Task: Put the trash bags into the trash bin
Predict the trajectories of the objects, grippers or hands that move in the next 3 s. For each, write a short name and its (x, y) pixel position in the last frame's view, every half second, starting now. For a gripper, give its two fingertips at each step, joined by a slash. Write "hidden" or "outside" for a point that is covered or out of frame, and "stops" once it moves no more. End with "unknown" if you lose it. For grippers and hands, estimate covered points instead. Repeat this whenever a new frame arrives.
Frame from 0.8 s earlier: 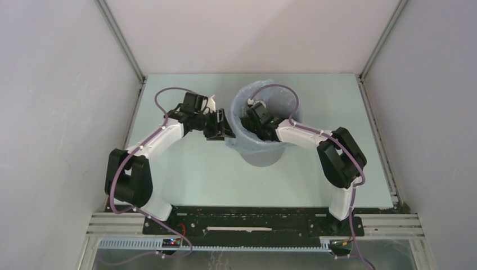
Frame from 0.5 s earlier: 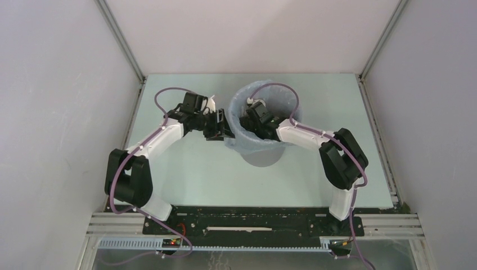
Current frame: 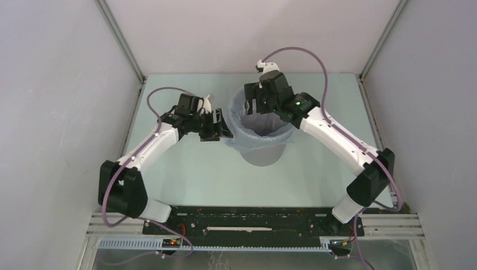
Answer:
grey trash bin lined with a blue bag: (263, 122) (263, 122) (262, 122) (245, 113) (212, 96) (205, 92) (205, 92)
robot's left gripper: (220, 139)/(232, 136) (203, 129)/(219, 124) (191, 117)/(208, 113) (161, 107)/(180, 106) (155, 109)/(174, 107) (146, 87)/(167, 82) (133, 79)/(155, 74)
robot's right gripper: (247, 106)/(266, 102) (296, 121)/(318, 112) (285, 167)/(302, 158) (263, 152)/(275, 139) (221, 123)/(234, 111) (279, 116)/(302, 113) (335, 125)/(360, 128)

